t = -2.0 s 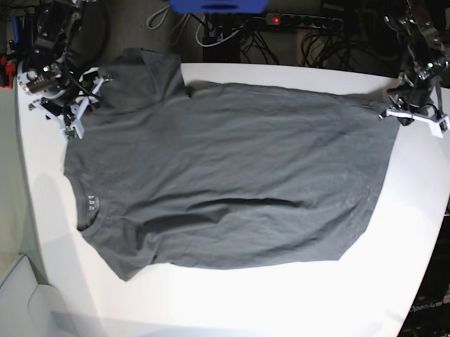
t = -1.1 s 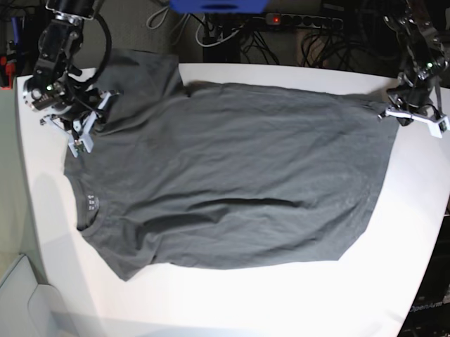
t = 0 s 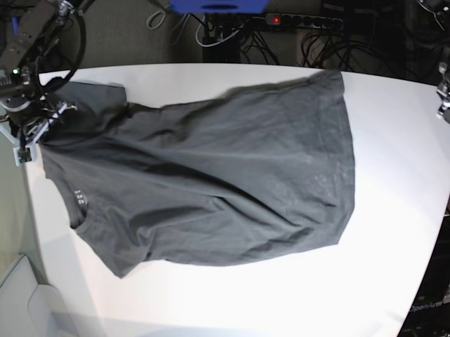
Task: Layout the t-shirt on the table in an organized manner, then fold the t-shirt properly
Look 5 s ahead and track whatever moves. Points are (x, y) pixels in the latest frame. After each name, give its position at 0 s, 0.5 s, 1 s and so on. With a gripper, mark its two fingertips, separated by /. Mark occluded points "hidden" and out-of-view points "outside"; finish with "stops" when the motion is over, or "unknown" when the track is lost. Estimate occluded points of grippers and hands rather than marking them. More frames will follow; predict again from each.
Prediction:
dark grey t-shirt: (199, 172) (199, 172) (199, 172) (199, 172) (199, 172) (199, 171) (200, 168) (203, 169) (207, 175) (211, 182) (215, 197)
robot's left gripper: (449, 123)/(449, 123) (392, 128)/(381, 135) (349, 103)/(334, 110) (356, 90)/(327, 104) (344, 97)/(315, 110) (335, 97)/(316, 104) (309, 99)/(308, 99) (355, 111)/(354, 112) (367, 128)/(366, 129) (388, 123)/(387, 124) (406, 174)/(405, 175)
robot's right gripper: (45, 138)/(43, 138) (52, 136)/(50, 136) (58, 137)/(55, 137) (57, 137)/(55, 137) (57, 137)/(55, 137) (57, 137)/(55, 137) (61, 138)/(59, 139) (61, 138)/(59, 139) (65, 136)/(63, 136) (63, 137)/(61, 138) (34, 185)/(32, 186)

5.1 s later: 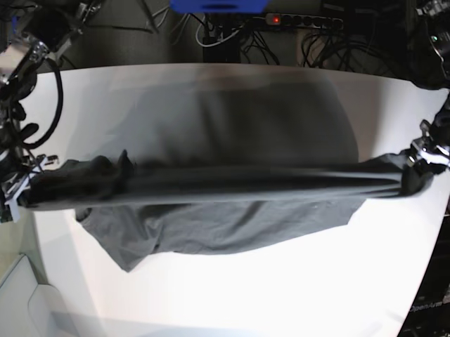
dark grey t-shirt: (215, 203) (224, 234) (231, 252) (228, 258) (221, 247) (217, 215) (131, 185) (48, 163) (47, 166) (49, 168) (56, 167)
robot's left gripper: (410, 187)/(409, 188) (438, 259)/(437, 259) (441, 282)/(440, 282) outside outside (449, 230)/(449, 230) outside outside (404, 222)/(404, 223) (319, 224)/(319, 224) (253, 214)/(252, 214)
robot's right gripper: (29, 197)/(26, 197) (12, 249)/(10, 249) outside outside outside outside outside outside outside outside (44, 170)/(43, 170)

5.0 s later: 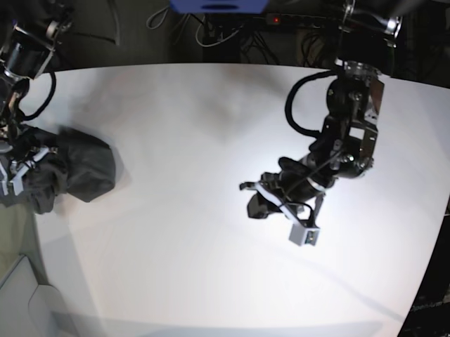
dark grey t-shirt: (56, 167) (123, 157) (160, 153) (154, 158) (147, 162) (143, 165) (143, 165) (143, 165) (147, 166) (167, 171) (198, 199)
robot's left gripper: (253, 214)/(252, 214) (264, 212)/(264, 212) (262, 193)/(248, 192) (209, 139)/(189, 136) (219, 139)/(177, 137) (197, 130)/(152, 120) (209, 130)/(165, 120) (215, 125)/(171, 115) (189, 130)/(187, 130) (237, 181)/(235, 181) (346, 229)/(345, 230)
robot's right gripper: (44, 170)/(43, 170) (118, 182)/(116, 183) (148, 174)/(146, 175) (116, 206)/(114, 207) (81, 224)/(79, 225) (86, 223)/(84, 224) (85, 223)/(83, 224) (86, 222)/(84, 224) (86, 221)/(84, 222) (84, 222)/(82, 223) (36, 235)/(33, 235)

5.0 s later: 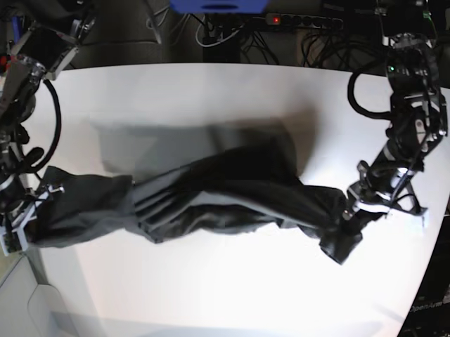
dark grey t-shirt: (198, 199) (215, 207) (216, 213) (226, 217) (235, 219) stops
robot's left gripper: (346, 229)/(345, 230) (401, 244)/(400, 245) (410, 264)/(409, 265) (394, 270)/(393, 271) (386, 264)/(385, 266) (396, 285)/(373, 307) (369, 218)/(343, 234) (363, 188)/(337, 202) (352, 180)/(324, 191) (352, 203)/(325, 217) (362, 206)/(337, 222)
robot's right gripper: (36, 235)/(33, 235) (12, 232)/(9, 233) (16, 248)/(13, 248) (59, 264)/(57, 264) (103, 283)/(102, 284) (112, 303)/(91, 309) (101, 227)/(80, 236) (132, 188)/(110, 199) (143, 169)/(122, 181) (142, 163)/(121, 176) (139, 163)/(119, 176)

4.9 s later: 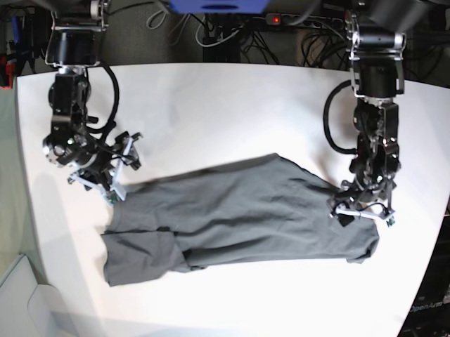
dark grey t-shirt: (237, 219) (237, 219) (237, 219) (232, 226) (237, 230) (239, 224) (242, 218) (244, 209) (245, 194) stops
robot's left gripper: (365, 204)/(340, 220) (360, 209)/(336, 226) (346, 226)/(345, 226) (342, 311)/(342, 311) (324, 323)/(323, 323) (352, 301)/(352, 301) (367, 217)/(367, 218) (330, 134)/(330, 135) (278, 107)/(277, 107) (285, 113)/(284, 114) (280, 140)/(279, 140)
robot's right gripper: (140, 163)/(119, 176) (139, 164)/(118, 176) (134, 164)/(113, 176) (131, 166)/(110, 180) (145, 140)/(125, 157) (187, 137)/(169, 155) (186, 168)/(168, 187) (182, 178)/(164, 196) (183, 184)/(165, 202) (187, 198)/(173, 210) (178, 197)/(177, 198)

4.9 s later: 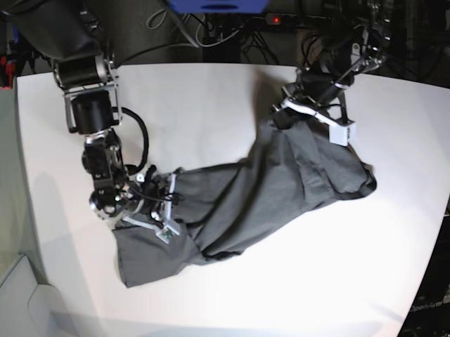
dark grey t-shirt: (245, 193) (245, 192) (245, 192) (240, 190) (205, 193) (195, 195) stops
robot's left gripper: (278, 128)/(278, 129) (298, 119)/(289, 122) (291, 186)/(284, 190) (340, 180)/(333, 185) (354, 198)/(346, 203) (329, 201)/(321, 206) (360, 224)/(353, 230) (294, 245)/(286, 251) (328, 209)/(318, 217) (331, 194)/(309, 215) (311, 210)/(293, 224)
robot's right gripper: (178, 198)/(177, 199) (174, 198)/(173, 199) (171, 198)/(170, 199) (136, 199)/(135, 199) (95, 204)/(94, 204) (123, 222)/(122, 222) (171, 181)/(170, 182) (178, 181)/(177, 182) stops

